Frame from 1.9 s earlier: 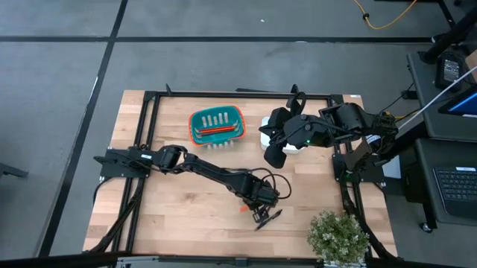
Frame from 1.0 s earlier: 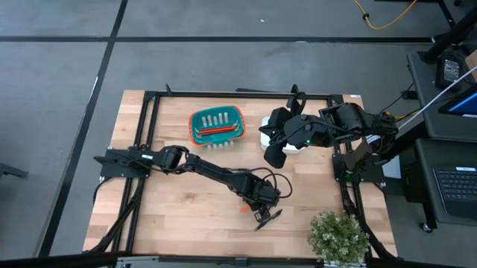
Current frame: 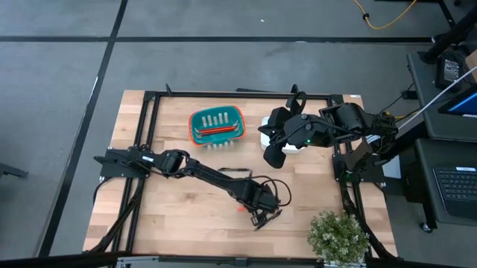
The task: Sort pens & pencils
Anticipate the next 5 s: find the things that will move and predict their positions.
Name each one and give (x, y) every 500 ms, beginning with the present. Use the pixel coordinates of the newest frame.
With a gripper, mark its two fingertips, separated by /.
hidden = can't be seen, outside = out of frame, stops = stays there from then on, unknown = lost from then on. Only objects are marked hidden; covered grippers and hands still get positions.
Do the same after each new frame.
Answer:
orange mechanical pencil: (253, 205) (253, 204) (252, 203) (250, 199) (247, 193) (246, 193) (246, 193) (245, 193) (245, 191) (244, 191) (247, 194)
robot's left gripper: (254, 204)/(254, 204) (256, 203)/(256, 203) (256, 204)/(256, 204) (252, 197)/(252, 197) (250, 189)/(251, 191) (251, 186)/(253, 189) (249, 187)/(251, 189) (249, 187)/(251, 190) (248, 190)/(250, 192) (250, 191)/(250, 192) (251, 194)/(251, 195)

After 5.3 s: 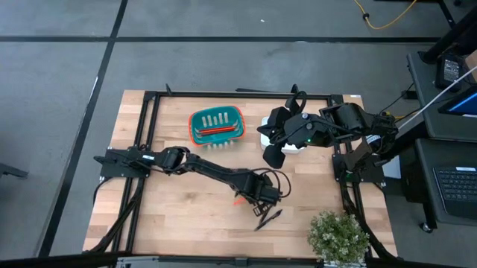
orange mechanical pencil: (248, 197) (243, 188) (239, 179) (234, 170) (224, 150) (214, 130) (209, 118) (214, 118) (212, 120) (215, 126) (216, 128)
robot's left gripper: (253, 195)/(253, 196) (247, 189)/(248, 190) (240, 179)/(240, 180) (239, 164)/(240, 165) (238, 146)/(238, 147) (215, 123)/(215, 124) (216, 115)/(216, 116) (222, 116)/(222, 117) (216, 118)/(216, 119) stops
robot's right gripper: (258, 131)/(258, 130) (258, 131)/(258, 130) (258, 131)/(258, 130) (259, 131)/(259, 130) (267, 131)/(267, 131) (268, 128)/(268, 128) (266, 120)/(266, 120) stops

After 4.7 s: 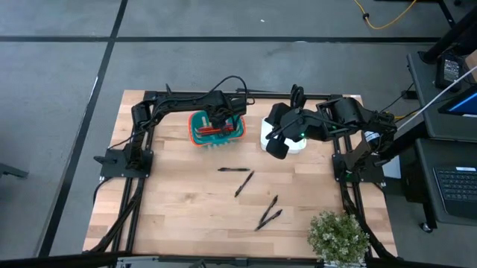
robot's left gripper: (215, 120)/(216, 123) (213, 122)/(215, 125) (199, 167)/(200, 170) (192, 170)/(193, 173) (191, 166)/(192, 168) (194, 163)/(195, 166) (192, 159)/(193, 162) (183, 158)/(183, 160) stops
robot's right gripper: (266, 121)/(266, 121) (268, 123)/(268, 123) (258, 178)/(258, 177) (258, 190)/(258, 190) (253, 189)/(252, 187) (256, 192)/(253, 186) (250, 189)/(246, 184) (248, 189)/(244, 184) stops

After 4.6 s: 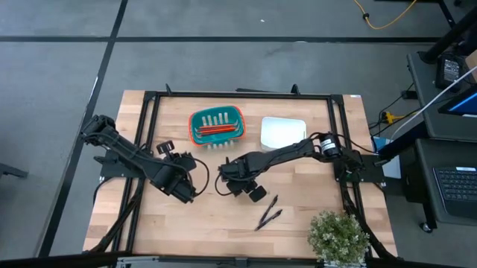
robot's right gripper: (245, 189)/(241, 184) (245, 189)/(242, 185) (244, 187)/(243, 186) (247, 184)/(247, 184) (247, 190)/(245, 187) (249, 188)/(247, 182) (249, 186)/(248, 185) (250, 186)/(250, 185) (254, 181)/(254, 180) (262, 156)/(261, 155) (273, 136)/(273, 135)

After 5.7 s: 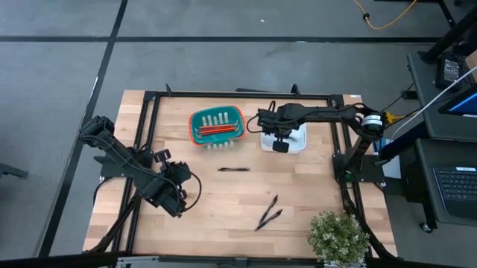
black pen: (233, 170) (233, 170) (233, 170) (233, 170) (233, 170) (233, 170) (233, 170) (233, 169) (233, 167) (236, 175) (243, 176)
robot's right gripper: (281, 133)/(281, 133) (278, 134)/(279, 132) (258, 169)/(258, 166) (249, 181)/(249, 178) (240, 178)/(239, 172) (241, 176)/(240, 170) (240, 172)/(240, 166) (241, 173)/(241, 167) (241, 171)/(241, 170) (242, 174)/(242, 173) (251, 178)/(250, 176)

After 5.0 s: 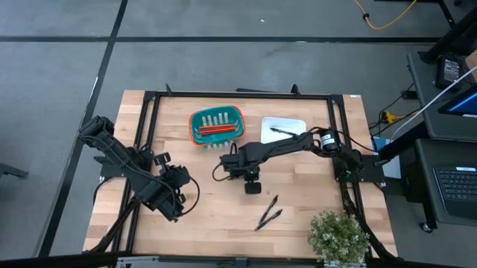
black pen: (243, 176) hidden hidden hidden (260, 151) (260, 151) (260, 151) (260, 151) hidden hidden hidden
robot's right gripper: (251, 178)/(250, 176) (254, 169)/(254, 168) (274, 142)/(274, 142) (262, 153)/(262, 150) (255, 157)/(255, 150) (253, 153)/(254, 147) (251, 152)/(252, 147) (251, 152)/(252, 147) (251, 154)/(252, 148) (248, 158)/(249, 152) (258, 163)/(258, 158)

